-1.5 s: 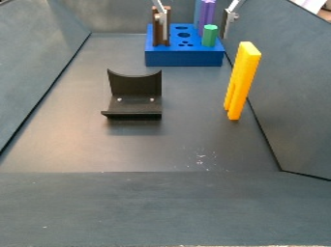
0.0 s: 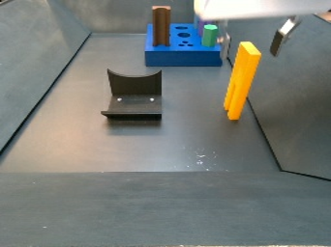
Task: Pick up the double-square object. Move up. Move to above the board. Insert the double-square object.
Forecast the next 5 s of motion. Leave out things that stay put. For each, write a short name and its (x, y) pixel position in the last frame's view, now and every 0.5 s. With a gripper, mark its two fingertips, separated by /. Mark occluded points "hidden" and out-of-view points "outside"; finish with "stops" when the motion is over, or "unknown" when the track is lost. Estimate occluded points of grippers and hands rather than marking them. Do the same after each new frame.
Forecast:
yellow double-square peg: (242, 80) (243, 80) (244, 80) (245, 79) (247, 68) (244, 43) (229, 18) (208, 5) (191, 1) hidden (178, 1)
gripper: (226, 58)/(269, 55) (222, 70)/(263, 67) (234, 69)/(253, 67) (237, 68)/(255, 66) (237, 58)/(256, 57) (235, 26)/(256, 25) outside outside outside outside outside

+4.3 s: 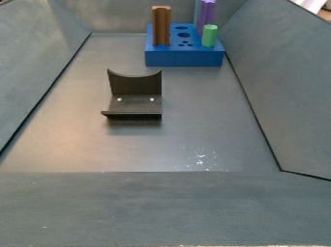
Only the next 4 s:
yellow double-square peg: hidden hidden (174, 1) (168, 1) (167, 3) (161, 5) (157, 8) (160, 11) (162, 15)
gripper: outside outside outside outside outside outside outside outside outside/(163, 3)

